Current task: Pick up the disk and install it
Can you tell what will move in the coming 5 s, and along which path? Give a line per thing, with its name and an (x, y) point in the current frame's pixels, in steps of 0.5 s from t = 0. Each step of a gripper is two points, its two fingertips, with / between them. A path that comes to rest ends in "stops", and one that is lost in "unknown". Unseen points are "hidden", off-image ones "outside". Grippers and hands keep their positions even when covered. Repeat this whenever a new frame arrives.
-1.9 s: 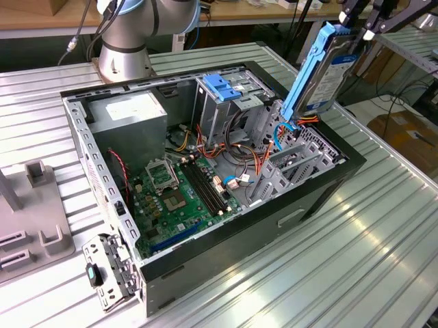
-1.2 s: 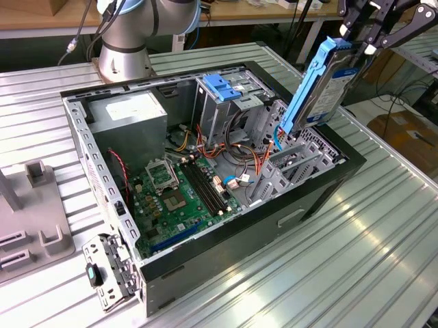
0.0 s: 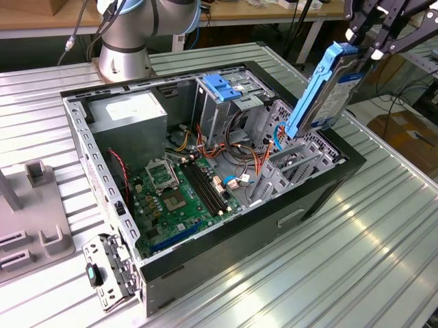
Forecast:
hard disk in blue caddy: (329, 88) (330, 93) (326, 103) (322, 108) (317, 113) (315, 116) (314, 117) (313, 119) (311, 121) (310, 123) (308, 126)
gripper: (346, 59)/(359, 69) (348, 64)/(360, 75) (343, 74)/(355, 85) (337, 81)/(349, 92) (333, 86)/(344, 97) (330, 90)/(342, 100) (328, 92)/(340, 103) (328, 93)/(339, 104) stops

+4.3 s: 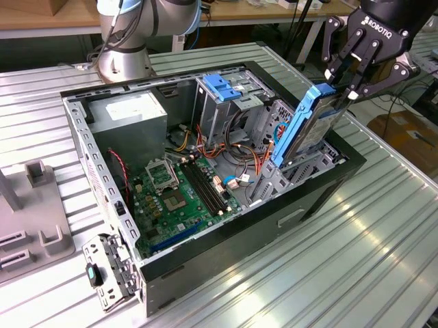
hard disk in blue caddy: (311, 122) (309, 125) (307, 128) (305, 131) (302, 135) (299, 141) (297, 144) (294, 148) (291, 152) (290, 156) (286, 162)
gripper: (326, 95)/(338, 106) (326, 95)/(338, 106) (325, 98)/(336, 108) (321, 104)/(332, 115) (318, 109)/(329, 120) (314, 115)/(325, 125) (311, 119)/(322, 130) (308, 125)/(318, 135) (305, 129)/(315, 139) (303, 134)/(312, 144) (302, 134)/(312, 145)

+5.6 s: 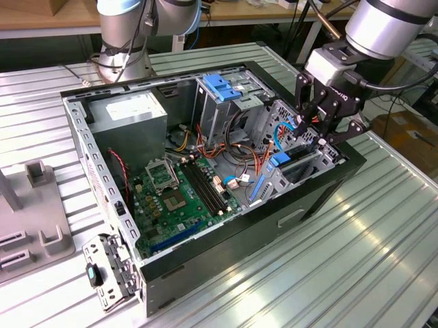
gripper: (299, 135)/(312, 148) (299, 135)/(312, 148) (299, 135)/(312, 148) (300, 134)/(312, 147) (301, 131)/(314, 144) (300, 126)/(313, 139) (294, 123)/(306, 136) (296, 124)/(308, 136) (298, 122)/(310, 134) (297, 123)/(309, 134) (295, 127)/(307, 138)

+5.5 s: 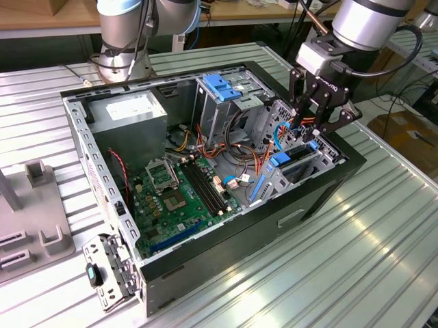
gripper: (295, 128)/(307, 139) (295, 128)/(307, 139) (299, 133)/(302, 135) (299, 133)/(301, 135) (300, 134)/(302, 136) (301, 136)/(303, 138) (299, 139)/(301, 141) (297, 141)/(300, 143) stops

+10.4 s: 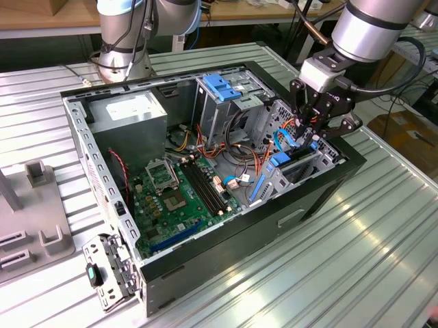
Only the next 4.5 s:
gripper: (299, 136)/(307, 143) (299, 136)/(307, 143) (299, 136)/(307, 143) (303, 130)/(311, 137) (305, 126)/(314, 133) (306, 125)/(314, 133) (306, 125)/(314, 132) (309, 124)/(317, 131) (313, 122)/(321, 129) (315, 121)/(323, 128)

